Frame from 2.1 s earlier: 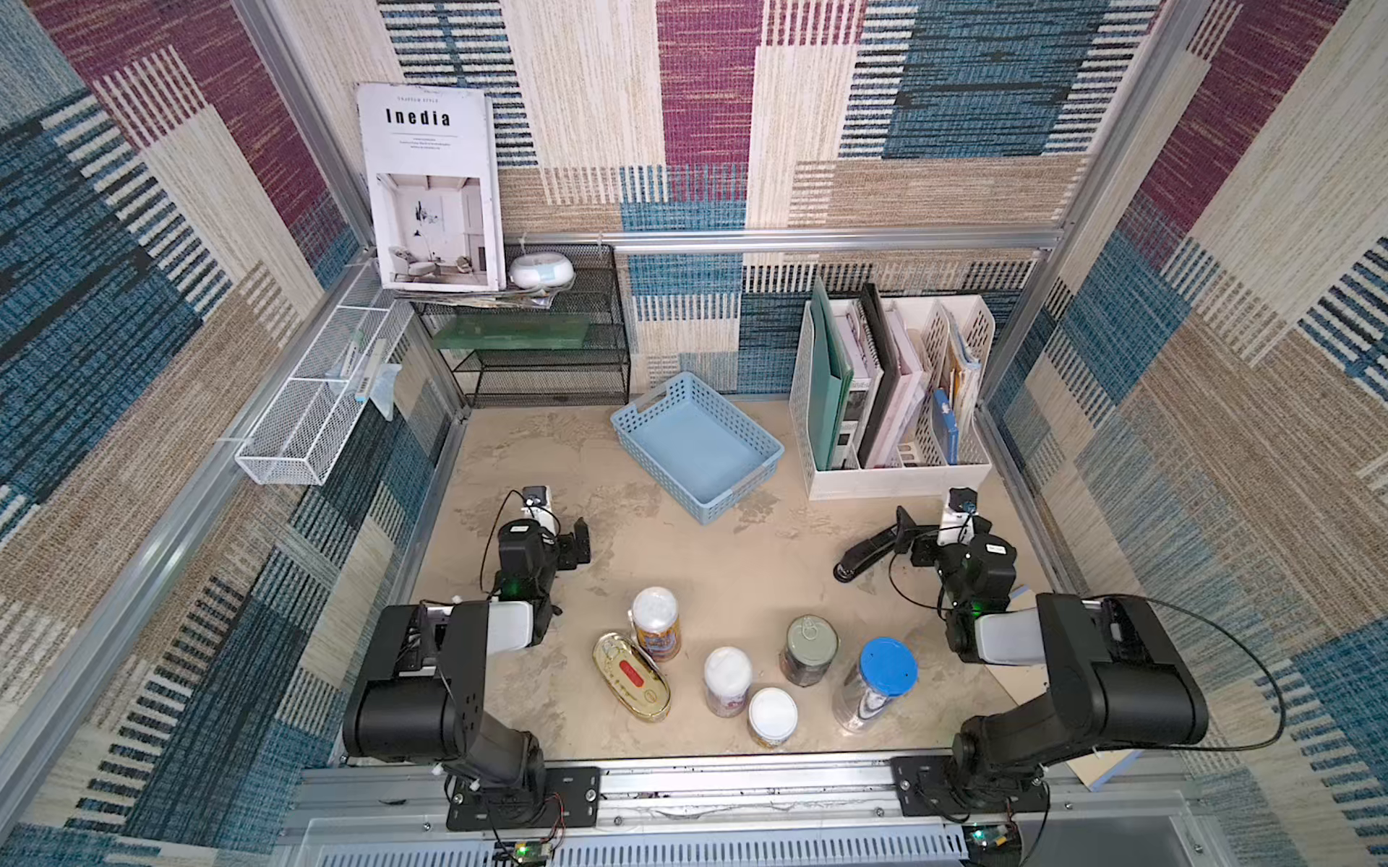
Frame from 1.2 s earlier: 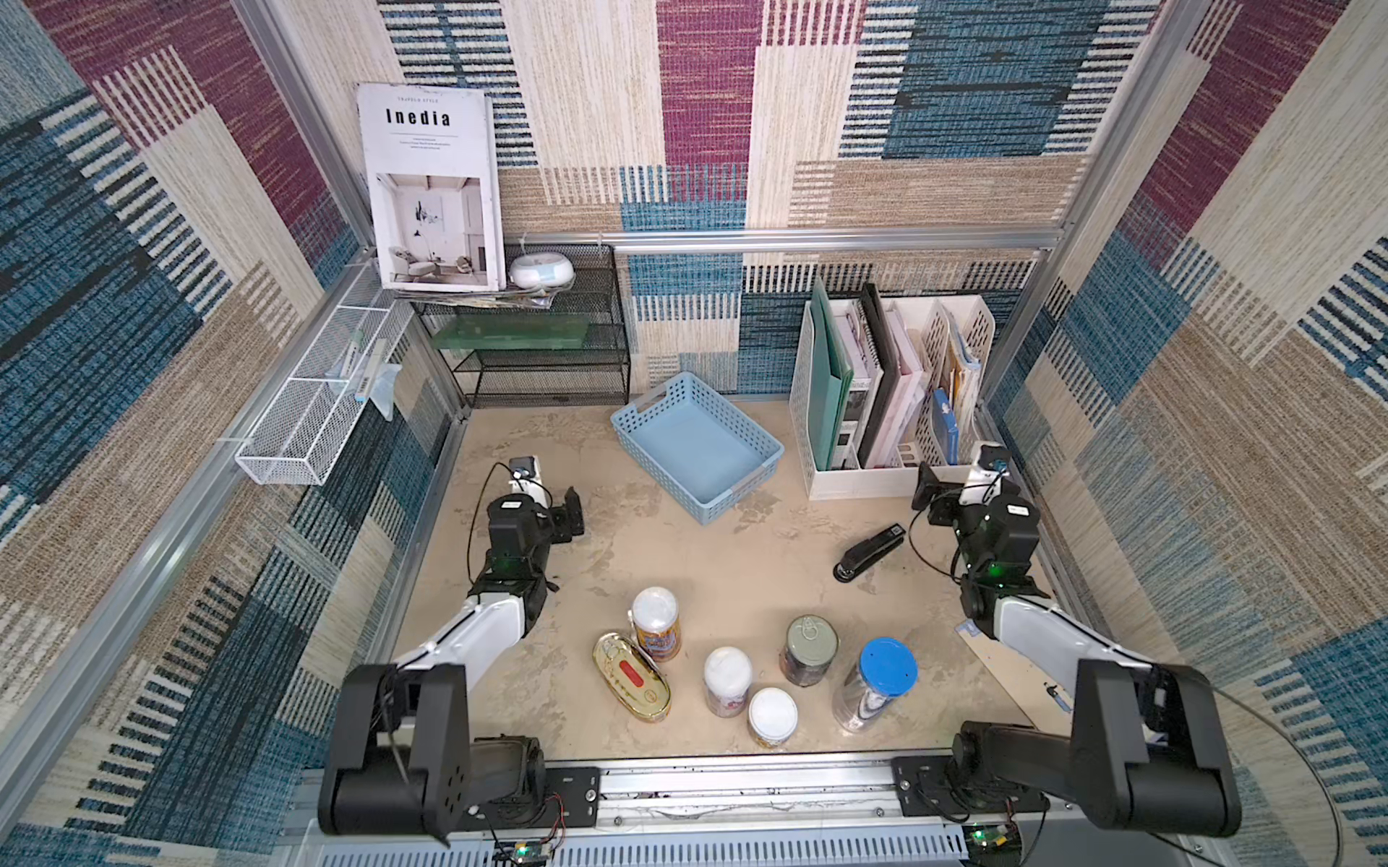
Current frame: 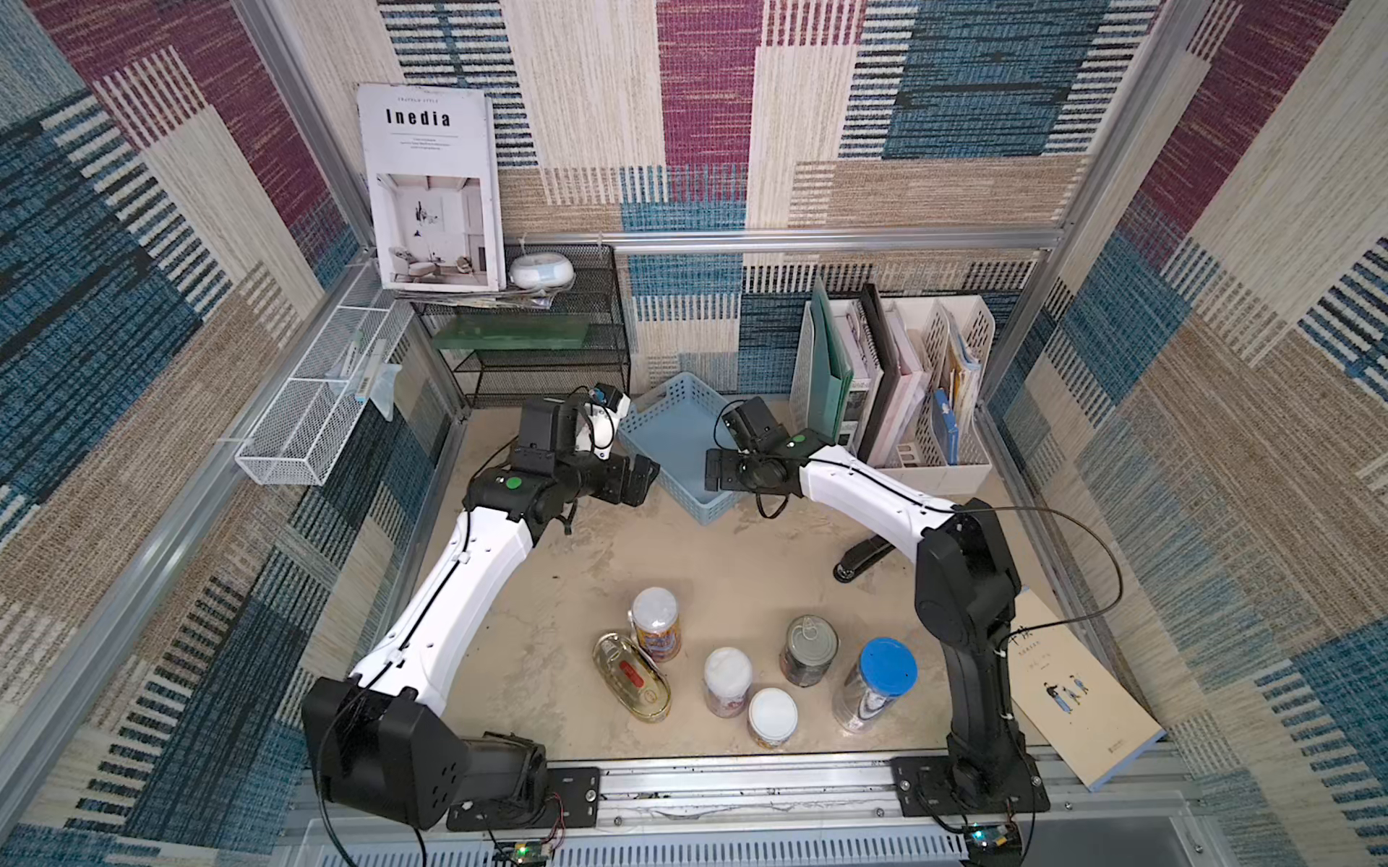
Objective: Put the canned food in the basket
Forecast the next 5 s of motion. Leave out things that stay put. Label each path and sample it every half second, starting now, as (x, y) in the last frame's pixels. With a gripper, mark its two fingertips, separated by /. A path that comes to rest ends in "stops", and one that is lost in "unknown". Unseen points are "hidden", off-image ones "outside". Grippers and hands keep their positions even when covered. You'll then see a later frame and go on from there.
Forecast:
light blue plastic basket: (696, 444) (696, 444) (697, 444) (698, 444) (711, 465) (706, 480) (695, 487) (692, 493) (712, 502) stops
robot's left gripper: (607, 454)/(657, 469) (614, 462)/(657, 471) (632, 485)/(676, 489) (643, 472)/(685, 473) (655, 488)/(670, 490) (639, 521)/(653, 523) (631, 536)/(644, 537) (621, 497)/(633, 499) (663, 472)/(678, 476) (669, 444)/(694, 451) (659, 514)/(669, 515)
robot's right gripper: (709, 473)/(760, 476) (712, 441)/(759, 439) (719, 461)/(764, 456) (704, 480)/(749, 469) (725, 486)/(771, 472) (732, 509)/(780, 496) (726, 506)/(772, 489) (730, 543)/(764, 529) (698, 578)/(734, 564) (690, 554)/(729, 539) (729, 484)/(734, 482)

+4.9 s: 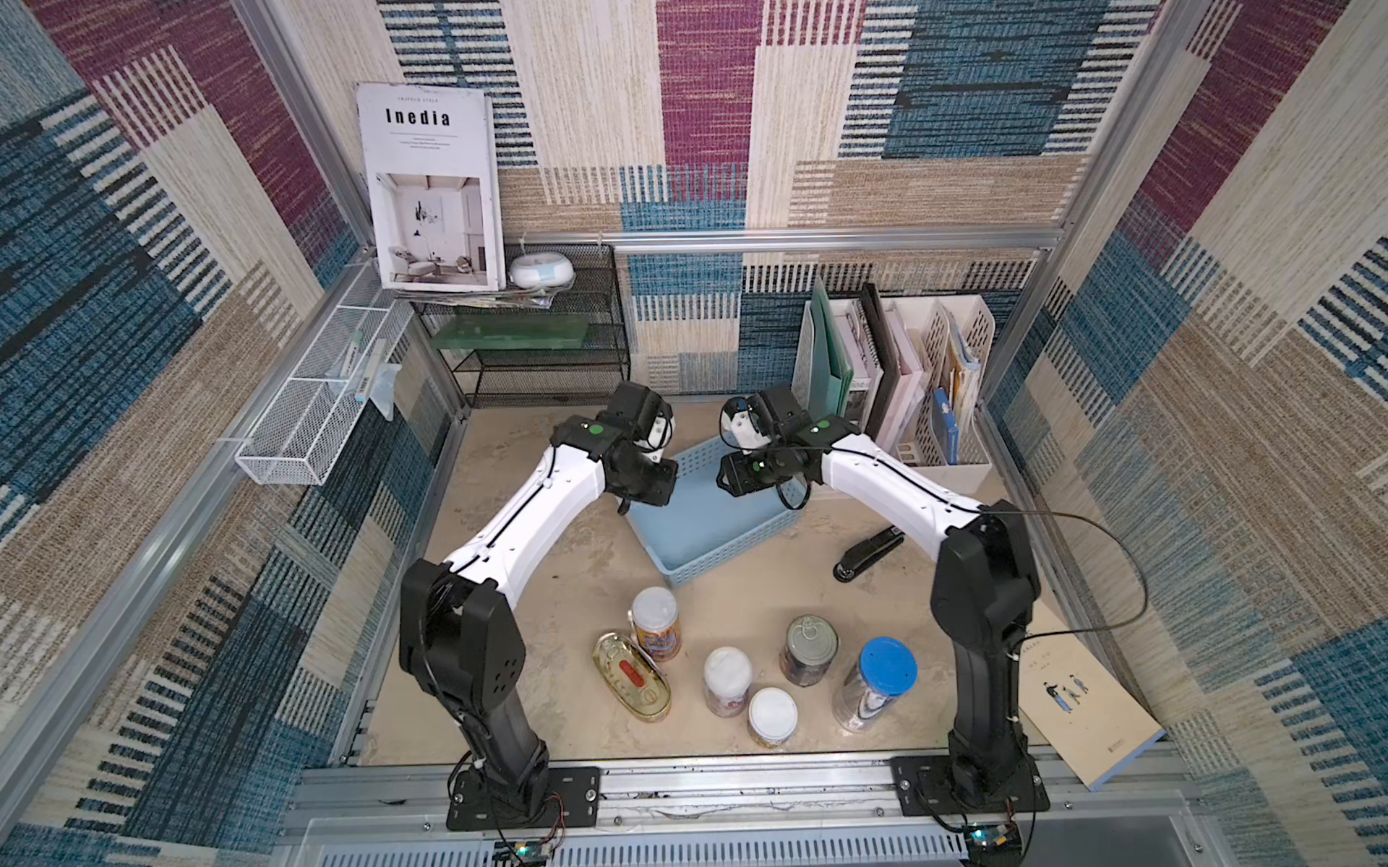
tall orange can with white lid: (655, 622) (655, 622) (655, 622) (655, 622) (655, 622) (656, 622) (659, 622) (658, 596) (679, 515) (667, 499) (657, 505)
robot's left gripper: (654, 490)/(669, 493) (655, 525)/(662, 527) (654, 537)/(662, 539) (629, 501)/(669, 511) (610, 609)/(669, 624) (613, 618)/(673, 631) (632, 609)/(676, 622) (629, 578)/(669, 594) (667, 487)/(704, 505) (649, 483)/(683, 496) (641, 489)/(675, 501)
robot's right gripper: (719, 483)/(741, 476) (767, 521)/(770, 520) (779, 553)/(783, 552) (749, 527)/(780, 515) (756, 538)/(799, 521) (758, 540)/(801, 523) (757, 544)/(799, 528) (757, 545)/(799, 528) (763, 543)/(805, 525) (767, 552)/(810, 534) (762, 565)/(804, 547)

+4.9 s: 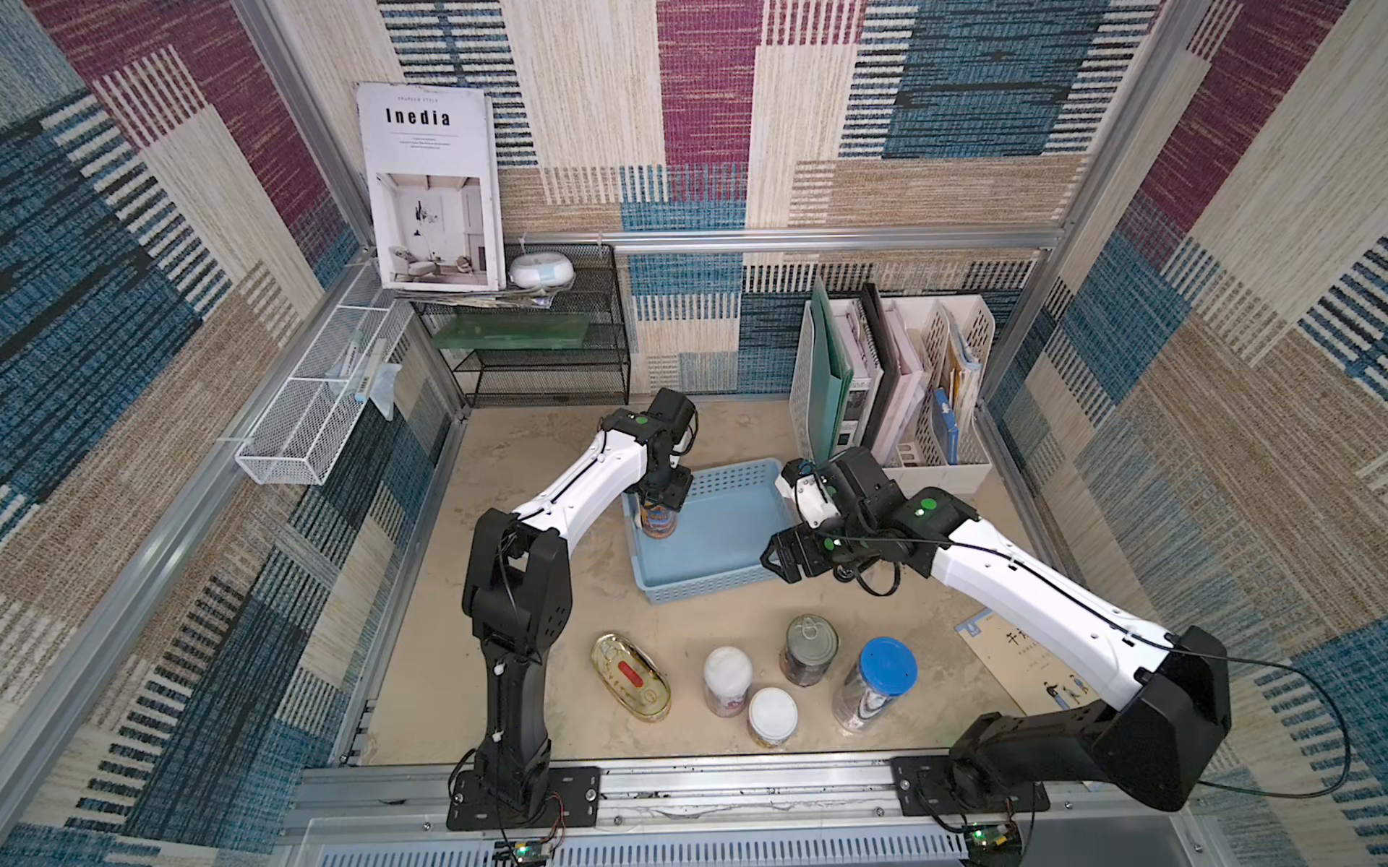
dark can with metal lid: (807, 650) (807, 650) (807, 650) (807, 650) (807, 650) (809, 650) (798, 613) (782, 547) (765, 499) (777, 521) (785, 529)
robot's left gripper: (642, 488)/(675, 501) (630, 481)/(681, 498) (634, 482)/(689, 497) (630, 511)/(684, 527) (632, 512)/(686, 528) (630, 512)/(684, 527) (628, 512)/(681, 526) stops
robot's right gripper: (762, 562)/(804, 544) (742, 611)/(784, 581) (767, 622)/(820, 590) (781, 634)/(833, 601) (788, 656)/(836, 623) (789, 660)/(828, 633) (780, 627)/(817, 602) (767, 554)/(806, 531) (746, 500)/(784, 484) (759, 526)/(796, 510) (767, 546)/(802, 528)

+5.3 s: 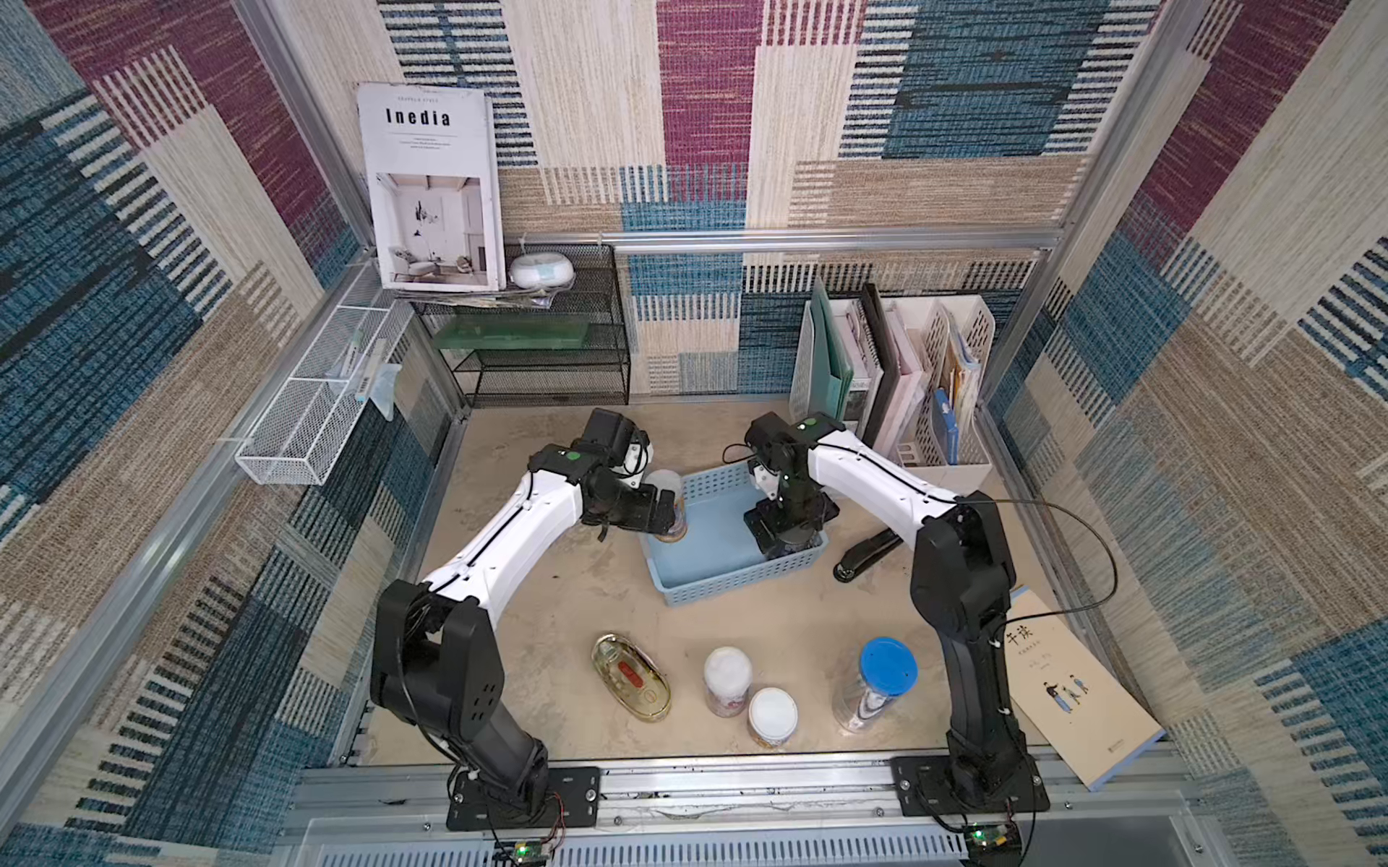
light blue plastic basket: (729, 529) (729, 529) (726, 529) (724, 529) (724, 529) (724, 529) (724, 529) (724, 529) (724, 529) (710, 534) (699, 538)
dark can with metal lid: (789, 533) (789, 535) (788, 535) (787, 535) (787, 535) (787, 535) (787, 535) (787, 535) (787, 535) (769, 549) (756, 560)
pink can with white lid: (726, 681) (726, 681) hidden hidden hidden hidden hidden hidden (687, 561) (658, 564) (636, 567)
robot's left gripper: (620, 516)/(672, 522) (645, 500)/(702, 525) (665, 640)/(718, 688) (683, 651)/(739, 696) (704, 661)/(758, 706) (712, 663)/(744, 689) (716, 628)/(755, 662) (687, 529)/(728, 552) (673, 527)/(712, 546) (647, 545)/(685, 560) (614, 549)/(652, 565)
robot's right gripper: (764, 549)/(811, 527) (758, 515)/(806, 497) (779, 516)/(831, 501) (782, 521)/(834, 507) (781, 526)/(833, 511) (781, 531)/(832, 515) (781, 532)/(831, 516) (780, 525)/(831, 509) (779, 529)/(829, 513) (775, 535)/(824, 518) (772, 542)/(820, 526)

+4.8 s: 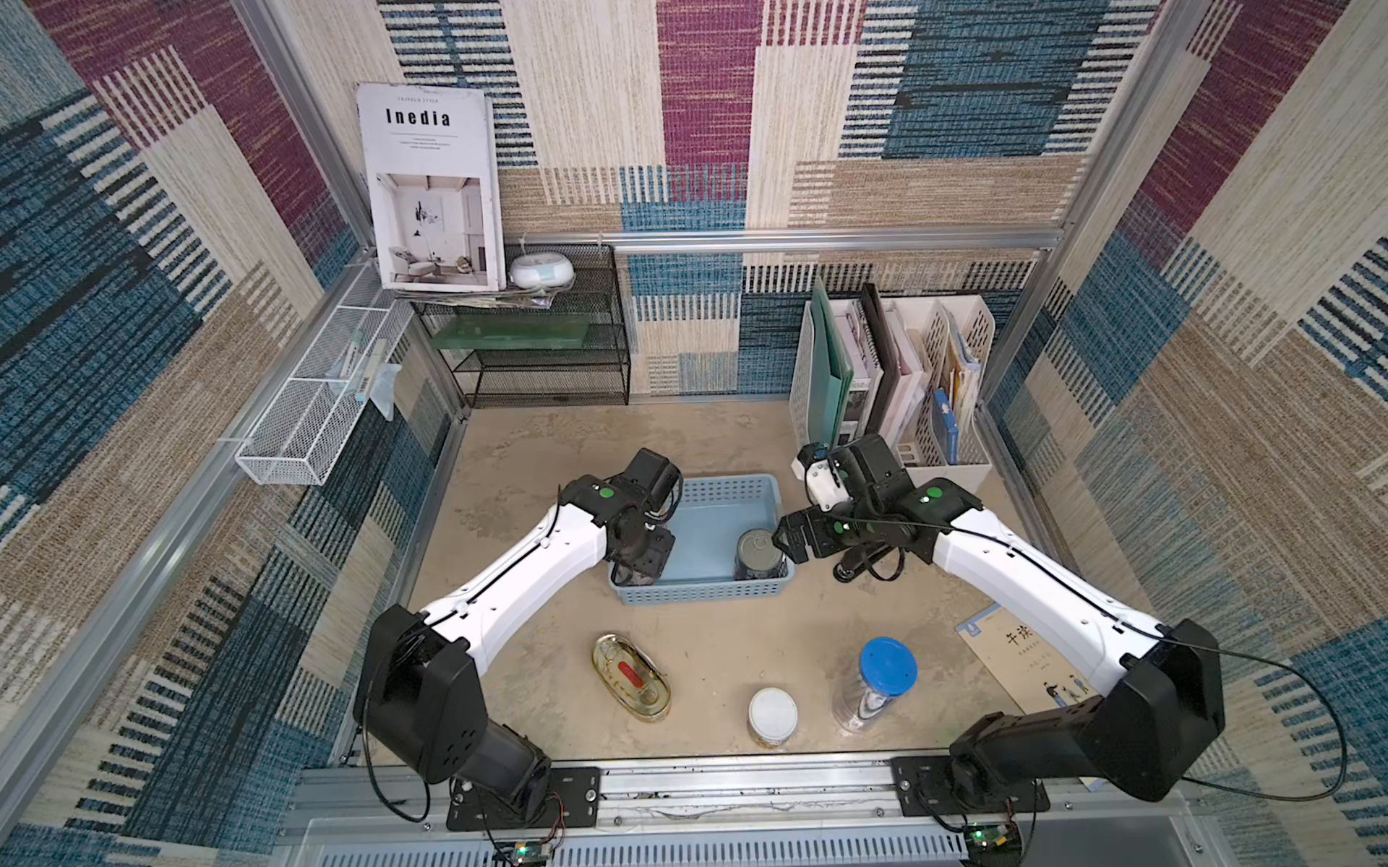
short orange can with white lid: (772, 717) (772, 717) (772, 717) (772, 717) (772, 717) hidden hidden hidden hidden hidden (753, 492)
robot's left gripper: (617, 545)/(656, 559) (615, 556)/(652, 572) (600, 559)/(651, 580) (586, 556)/(647, 574) (578, 588)/(639, 608) (581, 590)/(640, 609) stops
robot's right gripper: (774, 541)/(822, 524) (771, 543)/(819, 527) (768, 545)/(816, 528) (729, 600)/(775, 565) (748, 708)/(796, 661) (752, 737)/(796, 686) (757, 747)/(794, 702) (747, 728)/(776, 692) (729, 621)/(764, 590) (720, 519)/(754, 497) (732, 501)/(764, 484)

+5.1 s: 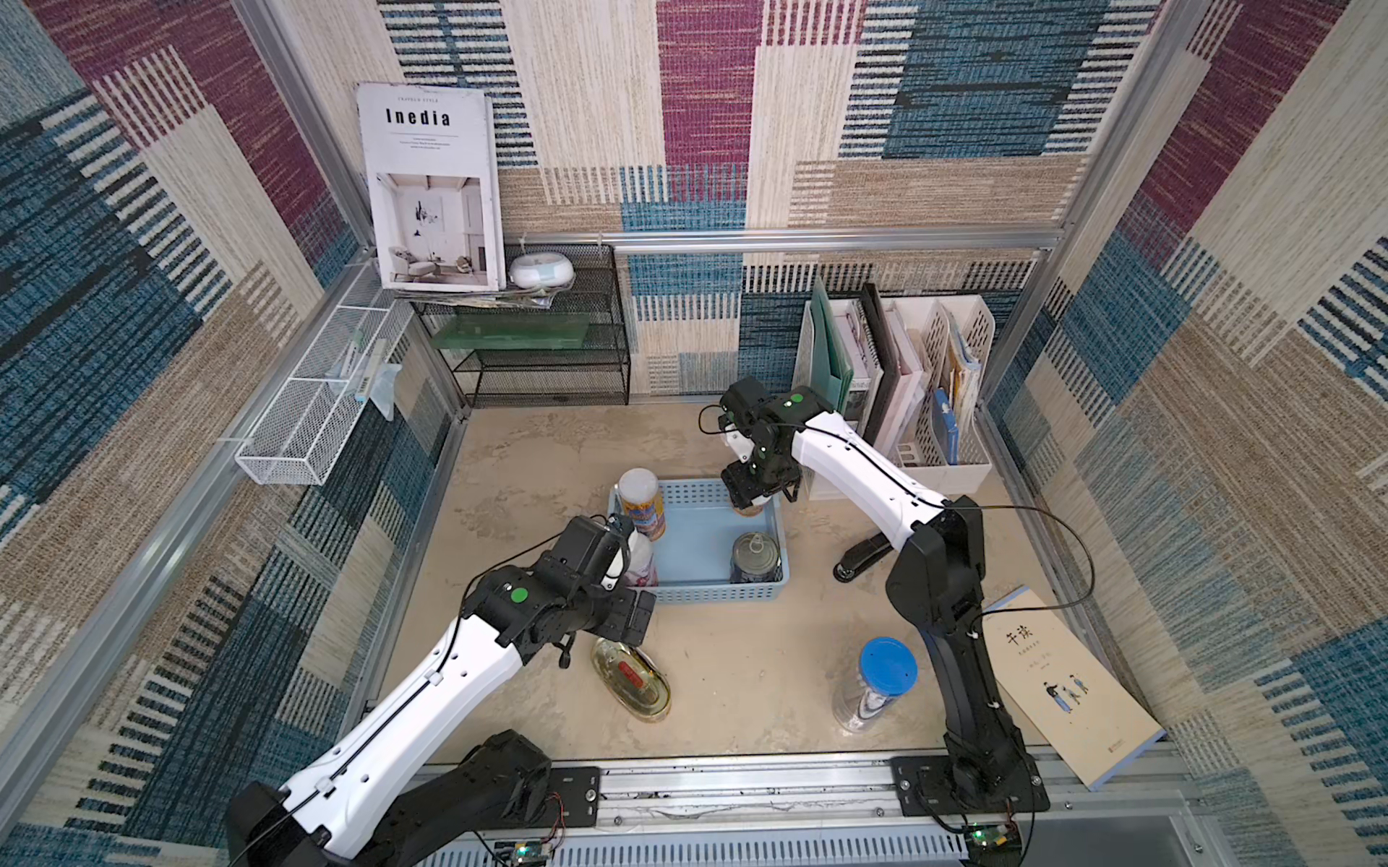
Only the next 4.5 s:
robot's left gripper: (591, 593)/(649, 613) (592, 593)/(649, 614) (593, 594)/(650, 614) (594, 594)/(651, 614) (594, 594)/(651, 614) (589, 592)/(647, 612) (555, 578)/(619, 593) (536, 577)/(602, 585) (526, 581)/(593, 589) (512, 582)/(580, 585)
robot's right gripper: (736, 503)/(768, 486) (740, 507)/(772, 492) (738, 503)/(775, 486) (737, 506)/(776, 488) (732, 509)/(775, 490) (706, 476)/(752, 452) (683, 624)/(726, 577) (641, 710)/(685, 657) (619, 702)/(664, 652) (612, 703)/(653, 653)

